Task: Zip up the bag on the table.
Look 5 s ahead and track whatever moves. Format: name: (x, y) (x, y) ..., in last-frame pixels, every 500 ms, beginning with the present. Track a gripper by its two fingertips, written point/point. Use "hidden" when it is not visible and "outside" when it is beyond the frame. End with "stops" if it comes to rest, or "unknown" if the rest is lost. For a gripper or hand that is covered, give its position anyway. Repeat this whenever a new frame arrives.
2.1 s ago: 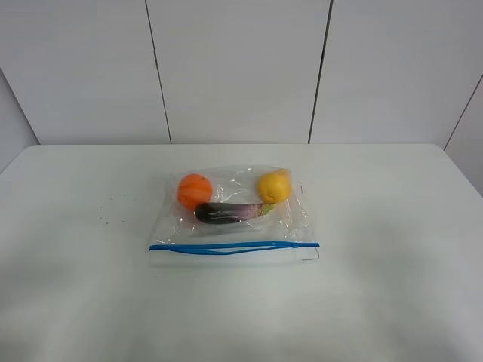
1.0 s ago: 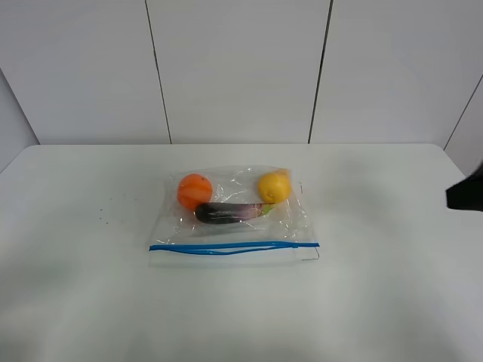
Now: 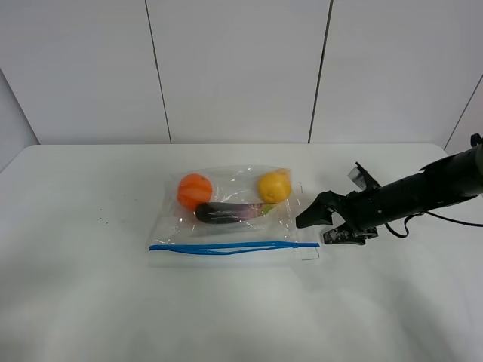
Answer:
clear zip bag with blue zipper: (233, 216) (233, 216) (231, 213) (230, 212) (227, 205) (226, 200) (225, 194) (225, 192) stops
orange: (195, 192) (195, 192) (194, 189) (194, 188) (195, 186) (196, 183) (198, 180) stops
purple eggplant: (232, 213) (232, 213) (230, 211) (230, 213) (228, 210) (227, 207) (227, 204) stops
left gripper: outside outside outside outside outside outside outside outside (92, 178)/(85, 137) (197, 193)/(192, 152) (245, 206)/(242, 178)
right gripper: (297, 225)/(325, 241) (289, 223)/(310, 238) (295, 233)/(297, 237) (292, 232)/(294, 236) (288, 225)/(291, 230) (288, 215)/(290, 221) (288, 206)/(290, 212) (288, 202)/(290, 208) (287, 199)/(289, 205) stops

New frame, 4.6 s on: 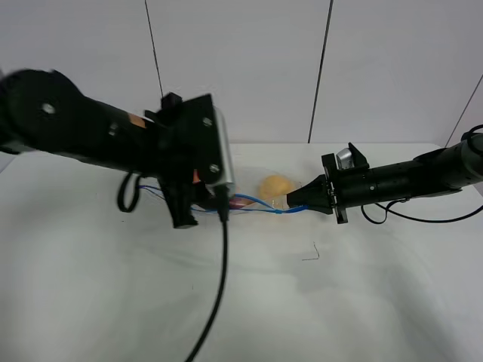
left gripper: (225, 202)/(221, 162) (250, 207)/(248, 182) (275, 212)/(274, 201) (281, 210)/(281, 207) (276, 209)/(276, 206) (247, 202)/(247, 199) (192, 189)/(192, 186) (169, 184)/(169, 181) (152, 180)/(152, 176) (143, 179)/(141, 171) (133, 178)/(127, 164)

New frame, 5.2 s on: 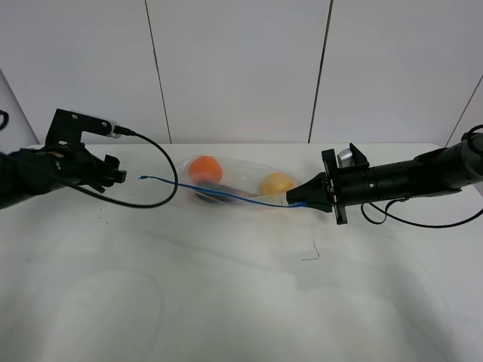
clear zip bag with blue zipper: (228, 184) (228, 184) (228, 184) (228, 184) (228, 184) (228, 184) (228, 184) (228, 184) (228, 184) (229, 189) (232, 199)
left gripper: (125, 176)/(118, 161) (107, 190)/(77, 187) (90, 207)/(43, 212) (66, 230)/(13, 235) (19, 320)/(1, 324) outside outside outside outside outside outside
right gripper: (287, 195)/(288, 201) (287, 195)/(288, 201) (287, 195)/(288, 201) (287, 195)/(288, 201) (287, 195)/(288, 201) (287, 195)/(288, 201) (287, 196)/(288, 202) (287, 196)/(288, 202) (287, 196)/(288, 202) (294, 193)/(305, 201) (308, 186)/(337, 199)

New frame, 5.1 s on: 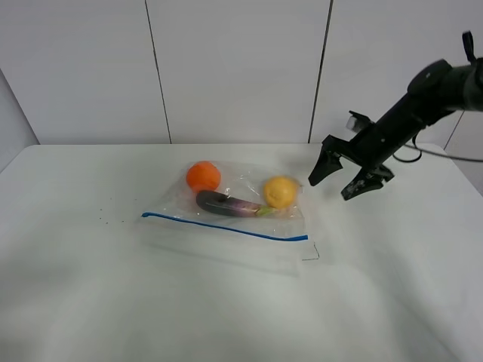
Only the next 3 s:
right gripper: (311, 184)/(344, 198) (354, 165)/(396, 164) (392, 205)/(445, 201) outside outside outside outside

